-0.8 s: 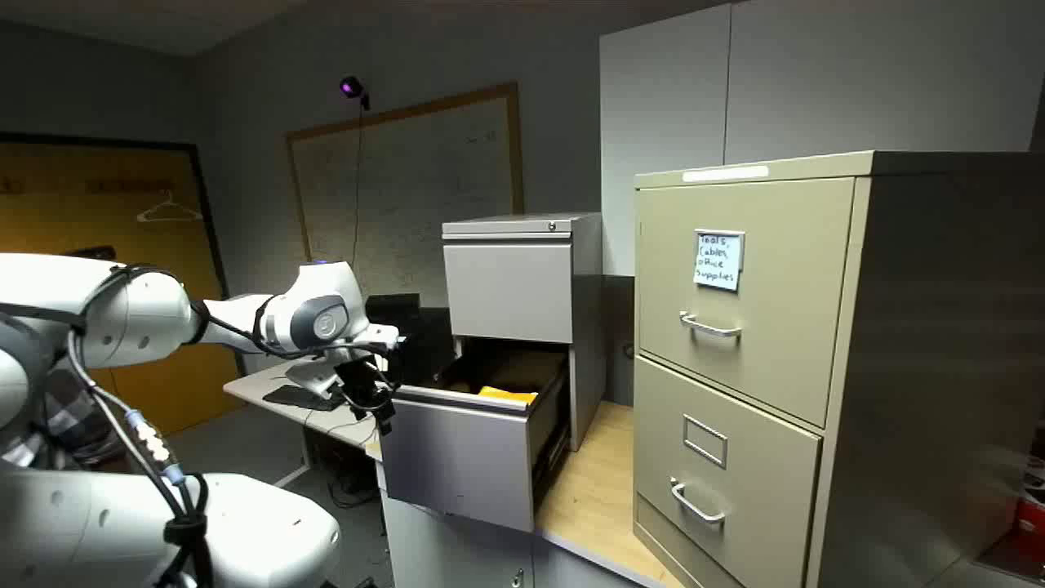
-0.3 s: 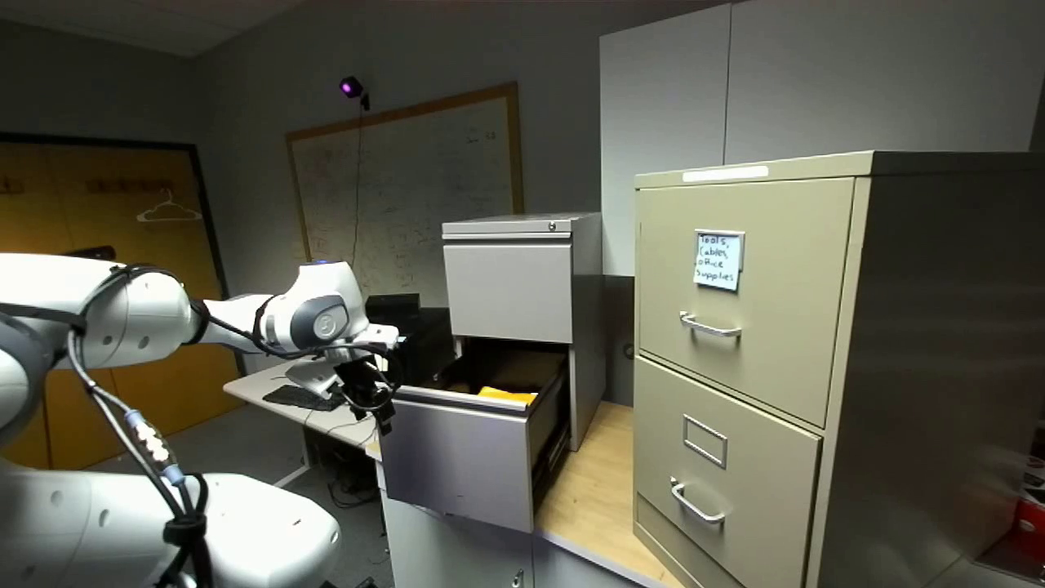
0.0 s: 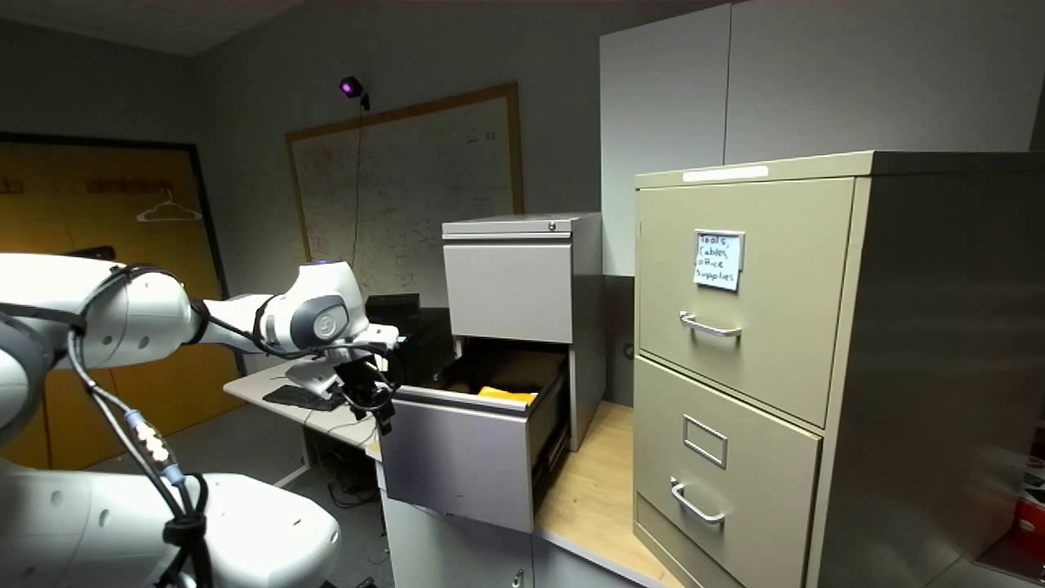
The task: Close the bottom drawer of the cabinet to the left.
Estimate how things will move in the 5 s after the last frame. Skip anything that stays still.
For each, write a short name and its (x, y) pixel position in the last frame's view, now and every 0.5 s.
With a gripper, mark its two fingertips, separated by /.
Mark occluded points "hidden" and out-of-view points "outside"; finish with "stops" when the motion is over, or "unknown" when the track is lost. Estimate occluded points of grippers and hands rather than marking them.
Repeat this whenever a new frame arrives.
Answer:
gripper: (387, 432)/(363, 419) (387, 432)/(363, 419) (387, 432)/(363, 419) (390, 426)/(367, 413) (390, 428)/(377, 418) (404, 422)/(403, 421) (436, 385)/(436, 385) (448, 381)/(448, 381) (450, 368)/(449, 367) (455, 395)/(455, 394) (466, 440)/(466, 440)

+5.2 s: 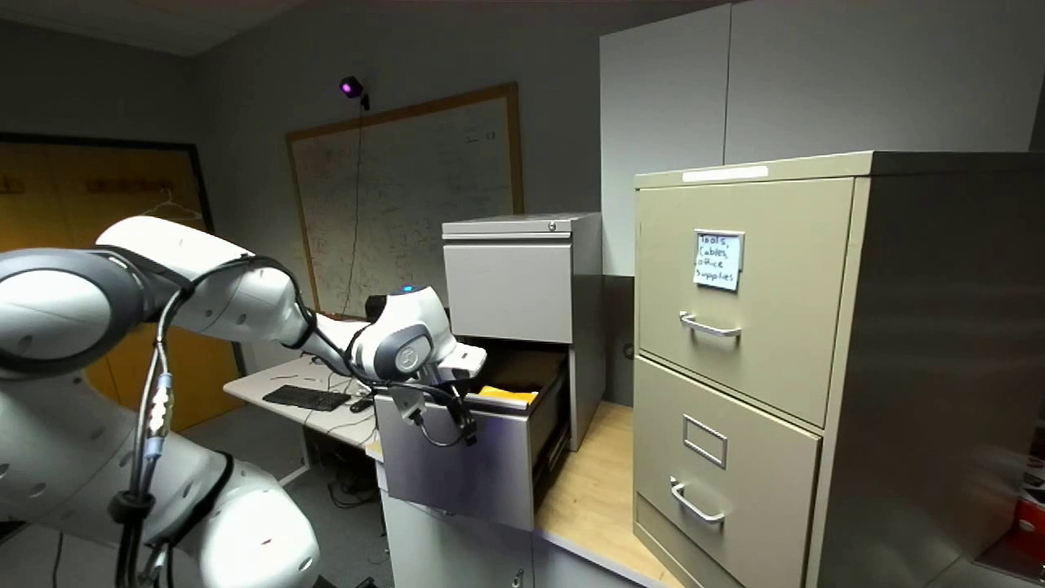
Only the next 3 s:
gray metal drawer: (477, 431) (485, 423) (492, 416) (498, 409) (504, 402) (511, 396) (516, 392)
gripper: (473, 443)/(472, 443) (481, 419)/(480, 419) (485, 398)/(484, 398) (492, 388)/(491, 388) (500, 363)/(499, 363) (508, 355)/(508, 355) (517, 350)/(516, 350)

